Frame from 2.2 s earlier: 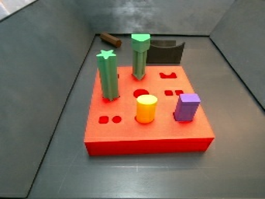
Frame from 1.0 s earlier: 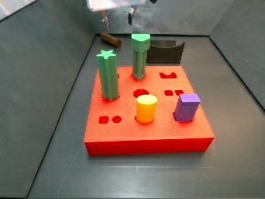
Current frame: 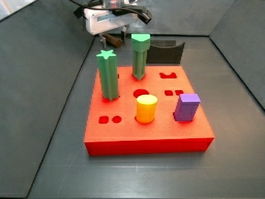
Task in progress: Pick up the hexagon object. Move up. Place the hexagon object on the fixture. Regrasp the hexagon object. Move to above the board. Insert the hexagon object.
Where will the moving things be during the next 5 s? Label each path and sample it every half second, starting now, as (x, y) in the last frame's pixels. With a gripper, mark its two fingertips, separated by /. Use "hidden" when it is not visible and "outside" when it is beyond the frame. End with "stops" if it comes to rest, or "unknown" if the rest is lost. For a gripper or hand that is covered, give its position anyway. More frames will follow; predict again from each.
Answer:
brown hexagon peg: (111, 40) (112, 40) (112, 37) (113, 33) (113, 27) (113, 18) (112, 7) hidden hidden hidden hidden
gripper: (123, 41)/(107, 47) (119, 43)/(111, 45) (119, 41)/(111, 44) (120, 40)/(113, 43) (120, 30)/(112, 32) (120, 22)/(112, 25) (120, 11)/(111, 13) outside outside outside outside

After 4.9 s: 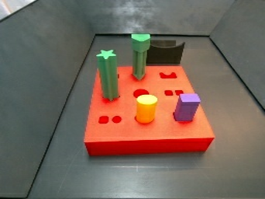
brown hexagon peg: hidden (154, 0) (161, 1) (164, 4) (164, 15) (164, 32) (164, 44) stops
gripper: outside (162, 3)/(149, 5) (171, 5)/(158, 6) (176, 5)/(163, 6) (173, 17)/(160, 17) (172, 37)/(160, 37) (171, 48)/(160, 47) (179, 42)/(155, 42) (183, 23)/(157, 23) (189, 6)/(159, 4) (190, 2)/outside

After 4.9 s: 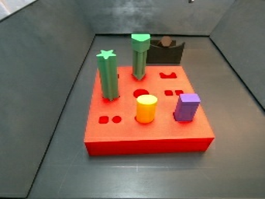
brown hexagon peg: (164, 45) (164, 45) (164, 45) (164, 45) (164, 45) (164, 45) (164, 45) (164, 45) hidden hidden (160, 26)
gripper: (190, 2)/outside (189, 2)/outside (188, 1)/outside outside outside outside (178, 20)/(151, 19) (175, 37)/(151, 38) (175, 44)/(151, 45) (168, 44)/(158, 44) (166, 28)/(155, 27)

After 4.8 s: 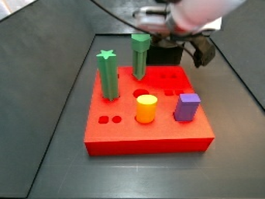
brown hexagon peg: (161, 33) (159, 15) (159, 3) hidden hidden hidden hidden (121, 0) (113, 9) (108, 30) (110, 46)
gripper: (167, 35)/(156, 35) (166, 16)/(154, 15) outside outside outside outside outside outside outside (119, 27)/(100, 25) (120, 41)/(102, 39)

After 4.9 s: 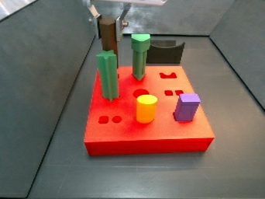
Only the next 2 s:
brown hexagon peg: (110, 45) (110, 49) (110, 53) (111, 57) (111, 69)
gripper: (120, 41)/(103, 39) (119, 52)/(103, 51) (119, 56)/(104, 54) (120, 53)/(106, 51) (117, 69)/(104, 66)

